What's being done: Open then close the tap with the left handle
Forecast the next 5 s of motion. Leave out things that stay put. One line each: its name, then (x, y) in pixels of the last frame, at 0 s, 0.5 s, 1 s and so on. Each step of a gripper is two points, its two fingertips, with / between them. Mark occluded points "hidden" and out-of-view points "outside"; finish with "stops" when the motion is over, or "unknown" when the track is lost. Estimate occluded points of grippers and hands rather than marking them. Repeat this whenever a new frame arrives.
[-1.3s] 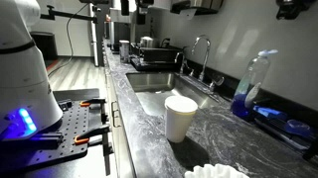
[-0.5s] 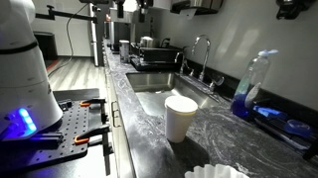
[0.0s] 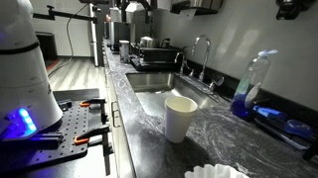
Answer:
gripper: (146, 24)/(125, 22) (149, 24)/(128, 23) (154, 27)/(136, 31) (158, 31)/(142, 36) (159, 30)/(143, 35) (165, 39)/(150, 44) (181, 44)/(168, 51) (181, 49)/(170, 55) (182, 50)/(170, 56) (184, 52)/(173, 59) (188, 57)/(178, 63)

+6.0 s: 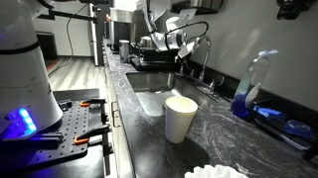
gripper: (189, 61)/(184, 65) (188, 62)/(185, 64) (187, 62)/(185, 64) (186, 62)/(184, 64) (185, 62)/(183, 64) (185, 62)/(183, 64) (185, 62)/(183, 64) (186, 62)/(184, 64) (191, 58)/(188, 60) (197, 51)/(195, 53) (190, 52)/(187, 54)

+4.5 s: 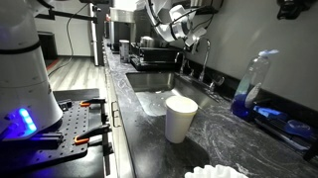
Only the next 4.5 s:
gripper: (197, 51)/(194, 53) (190, 52)/(187, 54) (183, 53)/(180, 55) (171, 54)/(169, 56) (163, 54)/(160, 56) (163, 56)/(161, 57) (165, 58)/(164, 60) (166, 57)/(165, 59) (163, 59)/(163, 60) (156, 64)/(155, 65)

